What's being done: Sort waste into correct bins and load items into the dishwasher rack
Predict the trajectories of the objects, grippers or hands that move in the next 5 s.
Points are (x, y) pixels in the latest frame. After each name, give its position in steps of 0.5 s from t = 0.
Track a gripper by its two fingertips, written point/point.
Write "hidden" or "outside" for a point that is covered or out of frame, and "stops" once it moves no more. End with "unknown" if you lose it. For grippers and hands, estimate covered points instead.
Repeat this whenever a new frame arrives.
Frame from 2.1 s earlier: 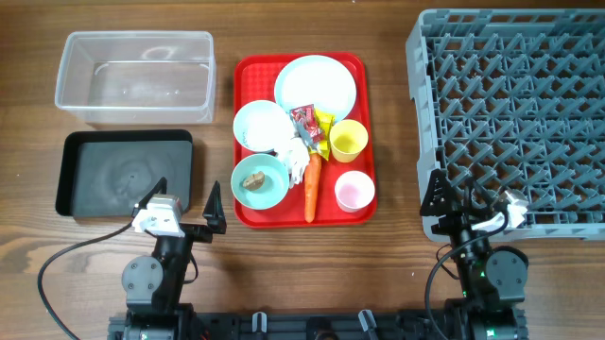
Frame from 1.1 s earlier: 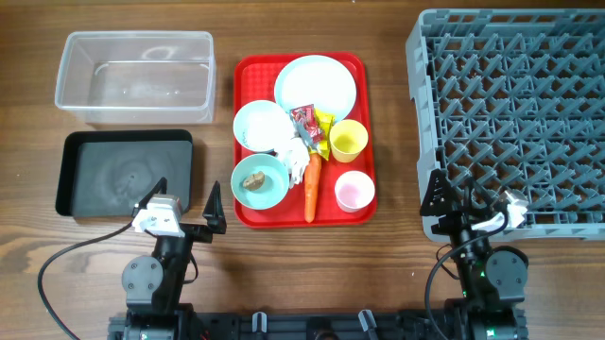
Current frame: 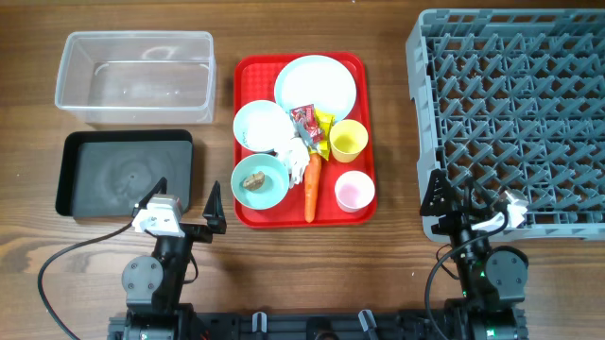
robot's left gripper: (167, 179)/(216, 182) (167, 179)/(216, 182) (172, 176)/(220, 183) (175, 167)/(224, 180) (176, 113)/(226, 114) (252, 127)/(293, 132) (284, 139)/(298, 142) (292, 138)/(292, 138) (282, 125)/(300, 127) (286, 157)/(307, 163) (298, 159)/(298, 159)
robot's right gripper: (435, 170)/(468, 178) (435, 170)/(468, 178) (455, 162)/(484, 170) (454, 160)/(508, 154) (437, 113)/(494, 109) (415, 126)/(466, 124) stops

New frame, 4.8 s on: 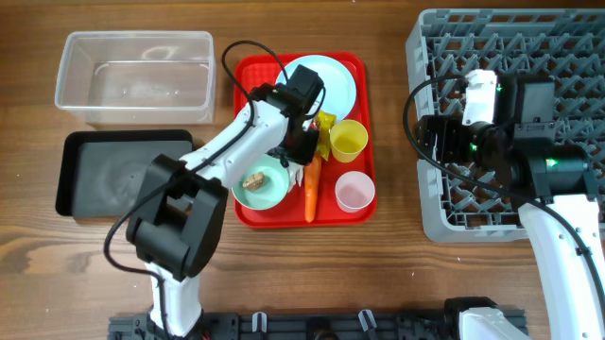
crumpled white napkin: (290, 155) (291, 148) (211, 92) (172, 71) stops
red wrapper: (306, 124) (312, 120) (313, 111) (313, 108) (313, 108) (316, 109) (319, 110) (218, 44) (176, 101) stops
robot's left gripper: (292, 154)/(306, 158) (299, 153)/(299, 153) (211, 63)/(211, 63) (148, 58)/(193, 46) (279, 88)/(322, 94) (310, 106)/(326, 109) (322, 109)/(322, 109) (189, 28)/(189, 28) (190, 69)/(227, 61) (290, 124)/(324, 124) (307, 137)/(327, 134)
robot's right gripper: (415, 129)/(464, 127) (415, 129)/(465, 127) (415, 129)/(465, 127) (413, 132)/(462, 130) (413, 137)/(462, 136) stops

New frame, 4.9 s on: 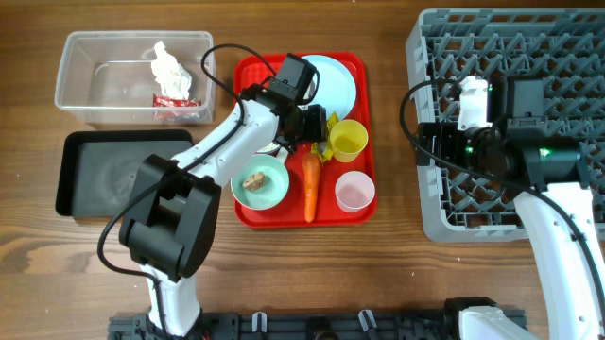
yellow wrapper: (324, 137) (329, 140) (326, 133) (299, 115) (196, 62) hidden (111, 87) stops
green bowl: (260, 181) (260, 181) (260, 181) (260, 181) (260, 181) (260, 181) (260, 181) (260, 181) (258, 185) (212, 170) (176, 152)
robot's left gripper: (305, 135)/(328, 132) (322, 137)/(334, 136) (328, 140)/(328, 140) (304, 105)/(304, 105) (168, 62)/(168, 62) (148, 80)/(185, 58) (255, 153)/(290, 151) (281, 184)/(305, 185) (288, 188)/(289, 189) (254, 156)/(254, 156) (175, 136)/(175, 136)

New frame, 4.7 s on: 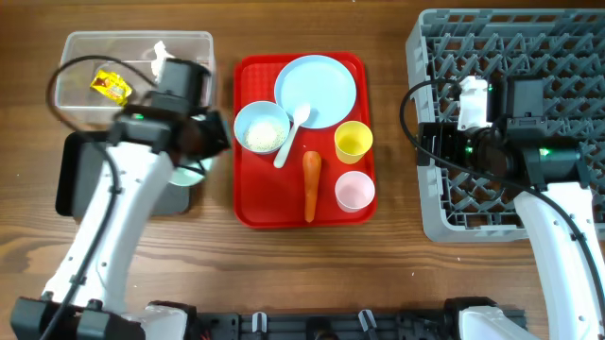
green bowl: (183, 158) (171, 148) (159, 138) (203, 132) (238, 149) (259, 177) (270, 181) (272, 183) (258, 178) stops
robot's left gripper: (216, 143)/(216, 143) (159, 134)/(159, 134) (150, 124)/(150, 124) (196, 122)/(196, 122) (283, 164)/(283, 164) (287, 184)/(289, 184) (283, 187)/(305, 192) (288, 180)/(314, 186) (262, 170)/(286, 173) (295, 165)/(320, 170) (301, 181)/(319, 184)

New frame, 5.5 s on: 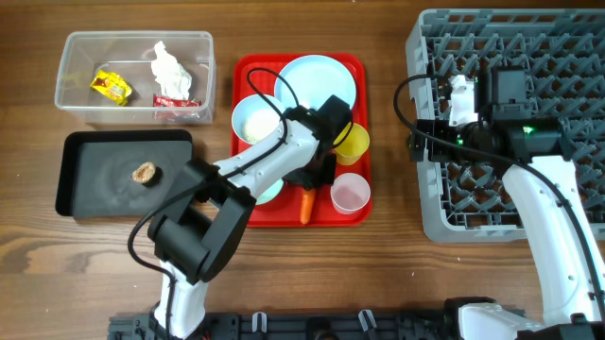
brown food scrap: (144, 172) (144, 172) (144, 172) (145, 172) (158, 178) hidden hidden hidden hidden hidden (158, 177)
orange carrot: (309, 188) (213, 167) (135, 158) (129, 189) (125, 193) stops
light blue bowl: (259, 120) (259, 120) (259, 120) (259, 120) (259, 120) (259, 120) (258, 120) (253, 118) (222, 121) (168, 163) (178, 159)
white rice: (261, 127) (261, 127) (261, 127) (261, 127) (261, 127) (261, 127) hidden hidden hidden (167, 170) (170, 168)
robot's left gripper: (310, 183)/(315, 184) (247, 118)/(253, 116) (117, 158)/(122, 153) (117, 191)/(129, 176) (121, 144)/(146, 122) (265, 105)/(300, 111) (272, 120)/(289, 124) (281, 127)/(281, 127) (244, 114)/(244, 114) (185, 145)/(185, 145) (189, 143)/(189, 143)

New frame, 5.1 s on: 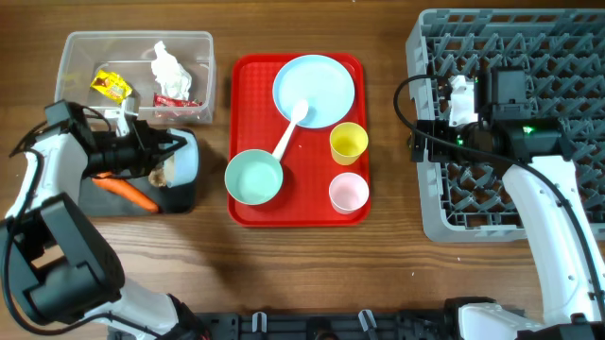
light blue bowl: (180, 158) (180, 144) (170, 137) (164, 136) (170, 135) (190, 118) (209, 102) (240, 98) (255, 115) (255, 119) (255, 121)
robot's left gripper: (186, 141)/(186, 141) (177, 125)/(177, 125) (152, 121)/(152, 121) (150, 118)/(150, 118) (152, 121)/(152, 121) (152, 124)/(152, 124) (165, 107)/(165, 107) (272, 102)/(272, 102) (279, 121)/(279, 121) (268, 126)/(288, 131) (169, 106)/(220, 92)
robot's right gripper: (408, 142)/(455, 143) (408, 142)/(455, 143) (408, 142)/(455, 143) (408, 142)/(455, 144) (408, 143)/(455, 145) (408, 145)/(455, 146) (408, 144)/(455, 146) (408, 145)/(455, 146) (408, 145)/(455, 146) (408, 145)/(455, 146) (336, 117)/(379, 105)

